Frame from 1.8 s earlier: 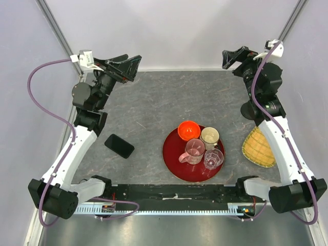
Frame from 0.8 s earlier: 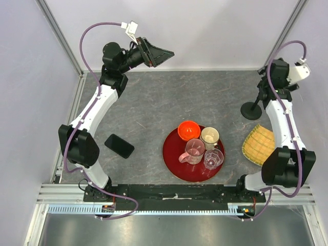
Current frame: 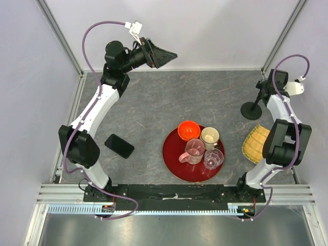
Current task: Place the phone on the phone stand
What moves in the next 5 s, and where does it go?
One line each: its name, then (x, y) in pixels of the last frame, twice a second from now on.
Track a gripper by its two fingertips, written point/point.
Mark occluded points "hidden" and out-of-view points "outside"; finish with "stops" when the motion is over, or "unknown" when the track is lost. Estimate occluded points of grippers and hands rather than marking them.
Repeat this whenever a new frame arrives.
black phone stand: (254, 103) (247, 96) (207, 86) (183, 95) stops
robot's left gripper: (170, 53)/(177, 55) (170, 51)/(177, 53) (173, 54)/(180, 58) (169, 60)/(176, 64) (160, 55)/(170, 60) (171, 74)/(176, 81) (176, 83)/(179, 87) (166, 70)/(173, 77) (172, 75)/(176, 79) (175, 81)/(176, 82) (153, 85)/(164, 86)
robot's right gripper: (267, 84)/(270, 98) (255, 79)/(257, 82) (202, 74)/(205, 74) (179, 86)/(181, 84) (181, 81)/(195, 75) (193, 70)/(211, 67) (191, 72)/(208, 69) (189, 73)/(206, 71) (184, 77)/(200, 74) stops

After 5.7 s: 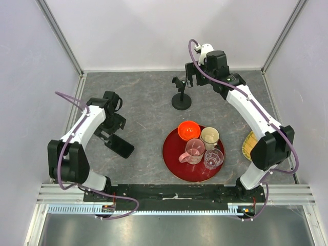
black phone: (119, 146) (119, 146) (119, 146) (120, 145) (124, 128) (149, 101) (159, 101) (159, 100) (159, 99) (161, 95) (210, 67)
robot's left gripper: (110, 142)/(121, 129) (115, 150)/(122, 137) (118, 155)/(124, 141) (120, 152)/(124, 142) (121, 132)/(129, 123) (146, 101)/(157, 103) (152, 102)/(163, 109) (150, 100)/(161, 107) (149, 100)/(161, 107) (147, 99)/(161, 104) (148, 82)/(157, 83)
robot's right gripper: (187, 80)/(203, 74) (188, 86)/(204, 79) (187, 86)/(203, 79) (186, 85)/(202, 78) (184, 84)/(199, 78) (170, 78)/(182, 75) (160, 88)/(168, 83) (158, 93)/(163, 90) (158, 95)/(160, 94) (167, 90)/(168, 90) (213, 64)/(215, 64)

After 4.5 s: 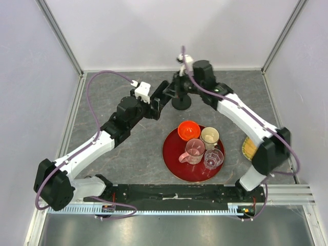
black phone: (161, 95) (211, 66) (201, 75) (195, 75) (194, 78) (191, 88) (181, 93) (176, 91) (172, 89) stops
robot's left gripper: (147, 99)/(161, 104) (148, 82)/(157, 83) (166, 77)/(170, 81) (172, 77)/(174, 80) (176, 80)/(176, 80) (176, 82)/(176, 82) (178, 85)/(178, 85) stops
robot's right gripper: (166, 90)/(167, 90) (213, 64)/(214, 64) (201, 72)/(203, 72) (198, 73)/(200, 72) (195, 70)/(196, 70) (193, 83)/(194, 82) (181, 90)/(181, 88) (177, 89)/(176, 87) (174, 89)/(174, 87) (172, 86)/(172, 84) (175, 86)/(175, 85)

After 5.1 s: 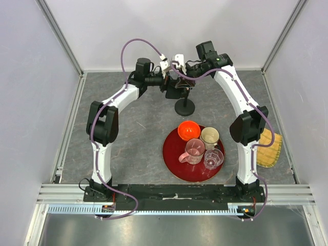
black phone: (174, 88) (175, 90) (180, 88) (179, 88) (179, 87) (188, 84) (197, 81) (191, 85) (183, 90) stops
black phone stand: (184, 100) (184, 100) (183, 98) (182, 97) (183, 98) (190, 96) (200, 92) (196, 94) (183, 101) (180, 103) (180, 103)
robot's left gripper: (179, 86)/(179, 86) (177, 85)/(177, 85) (173, 82)/(173, 82) (172, 82)/(172, 82) (170, 82)/(170, 82) (152, 81)/(156, 81) (160, 82)/(164, 83) (166, 87)/(168, 89) (167, 87)/(169, 91) (171, 82)/(172, 89) (178, 88)/(176, 94)
robot's right gripper: (175, 86)/(175, 84) (176, 86)/(177, 85) (181, 83)/(182, 82) (182, 81)/(183, 80) (179, 81)/(181, 80) (198, 73)/(199, 73) (199, 73)/(200, 73) (189, 84)/(190, 83) (182, 87)/(183, 86) stops

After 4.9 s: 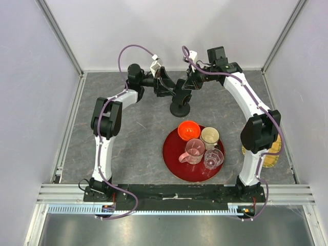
black phone: (181, 92) (181, 92) (181, 90) (184, 86) (185, 85) (186, 85) (187, 86) (187, 85) (186, 87) stops
black phone stand: (180, 103) (180, 103) (181, 102) (185, 98) (186, 97) (186, 97) (187, 97) (187, 97) (185, 98) stops
robot's left gripper: (177, 88)/(176, 94) (178, 91)/(177, 95) (178, 92)/(178, 94) (178, 89)/(178, 89) (170, 93)/(171, 94) (169, 88)/(171, 90) (170, 89)/(171, 90) (170, 89)/(172, 90) (173, 89)/(176, 96) (177, 69)/(180, 77) (188, 78)/(189, 82)
robot's right gripper: (183, 87)/(183, 86) (182, 88)/(183, 87) (182, 87)/(183, 86) (185, 81)/(186, 80) (182, 82)/(187, 79) (188, 79)/(197, 76) (188, 81)/(194, 79) (190, 82)/(192, 81) (188, 85)/(189, 84) (186, 91)/(194, 83) (196, 82)/(206, 74)

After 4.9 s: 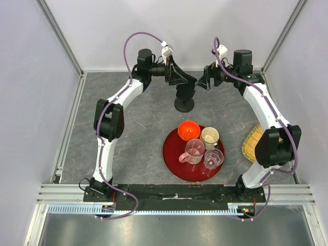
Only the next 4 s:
black phone: (186, 88) (186, 88) (186, 89) (185, 90) (178, 94) (157, 126) (142, 151) (143, 155) (146, 157)
black phone stand: (184, 98) (183, 100) (183, 101) (183, 101) (178, 106) (161, 136) (148, 160) (147, 163) (147, 164)
robot's left gripper: (186, 75)/(188, 81) (188, 80)/(188, 80) (186, 82)/(186, 84) (167, 82)/(168, 88) (153, 82)/(156, 89) (113, 98)/(120, 105) (119, 106)/(127, 110) stops
robot's right gripper: (195, 84)/(205, 76) (195, 82)/(205, 74) (192, 89)/(199, 82) (186, 85)/(188, 82) (177, 88)/(177, 86) (151, 114)/(152, 113) (139, 148)/(139, 146) (141, 150)/(141, 148) (143, 154)/(146, 139)

